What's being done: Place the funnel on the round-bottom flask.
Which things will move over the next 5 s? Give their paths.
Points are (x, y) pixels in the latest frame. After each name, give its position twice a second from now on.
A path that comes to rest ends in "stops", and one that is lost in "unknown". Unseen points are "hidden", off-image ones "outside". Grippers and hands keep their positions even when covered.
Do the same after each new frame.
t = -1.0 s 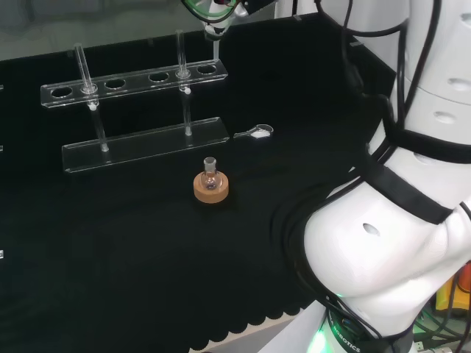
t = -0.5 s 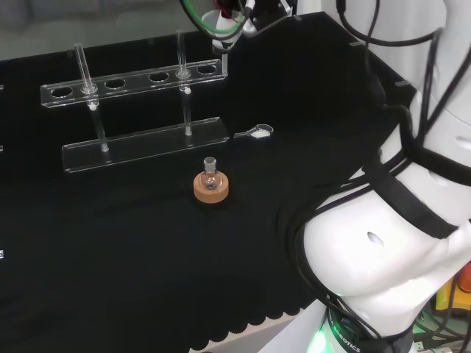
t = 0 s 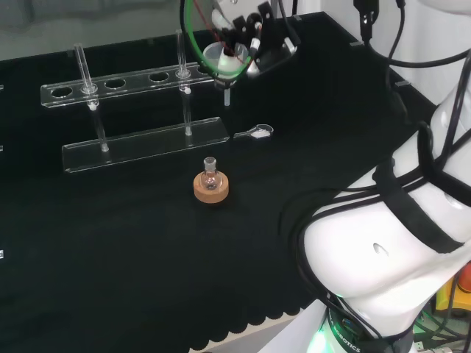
translucent plastic funnel: (224, 69) (217, 96) (212, 113) (208, 121) (209, 126) (209, 130) (210, 132) (210, 135) (210, 137) stops
robot's hand: (232, 63) (224, 91) (219, 111) (213, 118) (213, 122) (215, 128) (215, 127) (216, 129) (217, 133) stops

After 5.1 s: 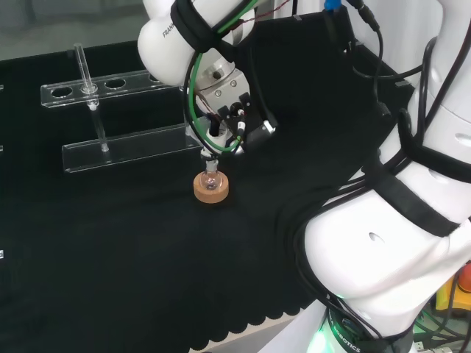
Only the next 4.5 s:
robot's hand: (214, 136) (210, 138) (211, 136) (211, 136) (214, 138) (214, 138) (213, 141) (213, 142) (210, 137) (212, 127)

